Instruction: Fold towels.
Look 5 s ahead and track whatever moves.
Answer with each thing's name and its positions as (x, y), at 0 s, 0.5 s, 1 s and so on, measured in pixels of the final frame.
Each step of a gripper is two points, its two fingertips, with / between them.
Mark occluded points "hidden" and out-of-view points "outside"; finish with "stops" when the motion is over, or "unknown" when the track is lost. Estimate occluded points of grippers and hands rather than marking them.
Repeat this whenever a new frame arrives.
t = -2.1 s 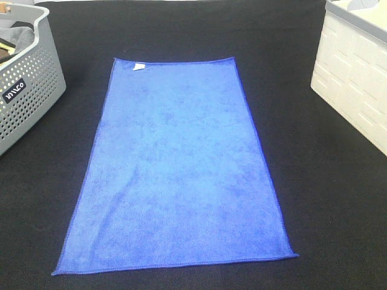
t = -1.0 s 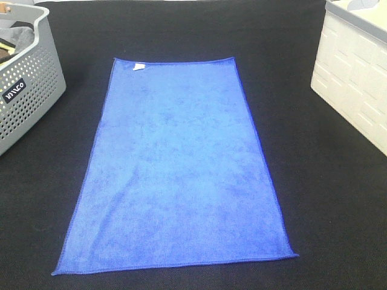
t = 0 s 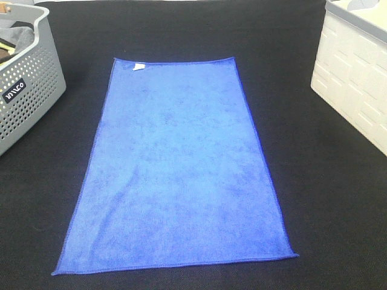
blue towel: (176, 169) (176, 169) (176, 169) (176, 169) (176, 169) (176, 169) (176, 169) (176, 169) (177, 169) (179, 169) (179, 181)
left gripper: outside outside outside outside outside outside (49, 209)/(24, 232) (79, 218)/(54, 238) (113, 216)/(89, 231) (114, 222)/(105, 229) (96, 248)/(93, 252)
right gripper: outside outside outside outside outside outside (314, 210)/(361, 224) (285, 217)/(322, 233) (257, 223)/(288, 238) (261, 230)/(277, 238) (279, 251)/(287, 257)

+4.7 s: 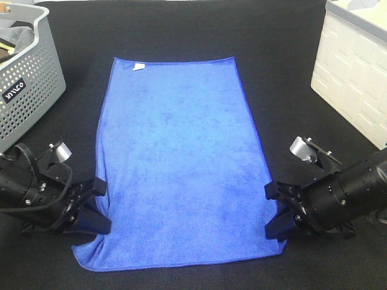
blue towel: (179, 169) (178, 186) (176, 187) (171, 146) (169, 127) (170, 117) stops
left gripper: (110, 226)/(107, 230) (89, 258)/(86, 263) (76, 255)/(74, 259) (91, 150)/(89, 153) (106, 90)/(103, 93) (120, 76)/(117, 80) (134, 77)/(117, 84) (133, 85)/(108, 94) (117, 104)/(87, 116) (113, 125)/(84, 138) (111, 138)/(97, 143)
right gripper: (266, 232)/(276, 238) (286, 261)/(292, 267) (292, 253)/(296, 258) (259, 146)/(262, 150) (243, 96)/(246, 99) (231, 85)/(235, 88) (221, 84)/(244, 90) (223, 81)/(256, 91) (239, 107)/(270, 119) (238, 125)/(269, 135) (239, 134)/(253, 137)

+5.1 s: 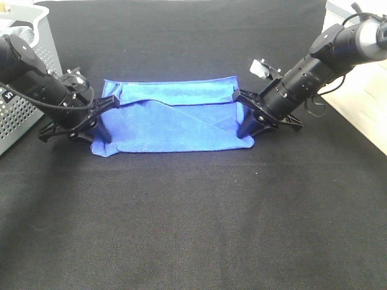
blue towel: (172, 117) (168, 128) (168, 165) (170, 160) (171, 143) (171, 142) (171, 142) (164, 140) (151, 135) (138, 131) (158, 134)
left gripper: (110, 141)/(102, 142) (89, 158)/(85, 160) (67, 197)/(63, 199) (70, 171)/(67, 173) (88, 131)/(80, 135) (101, 125)/(72, 136) (107, 126)/(70, 141) (99, 125)/(69, 139) (84, 113)/(66, 122) (69, 102)/(63, 105) (131, 105)/(128, 108)
right gripper: (239, 135)/(247, 137) (255, 136)/(259, 137) (275, 185)/(280, 186) (273, 171)/(278, 173) (261, 130)/(269, 134) (251, 134)/(273, 143) (247, 137)/(277, 149) (248, 138)/(279, 151) stops

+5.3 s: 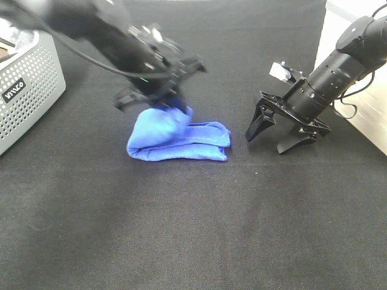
left gripper: (186, 110)/(182, 112) (239, 103)/(205, 120) (183, 64)/(148, 80) (162, 54)/(126, 69) (157, 56)/(120, 69) (147, 53)/(109, 64) (103, 32)/(55, 36) (68, 14)/(11, 14) outside outside outside
right gripper: (248, 140)/(279, 153) (244, 141)/(276, 154) (194, 113)/(230, 128) (162, 108)/(189, 133) (157, 112)/(176, 143) (188, 107)/(209, 133) (248, 69)/(282, 85) (304, 33)/(344, 48) outside outside outside

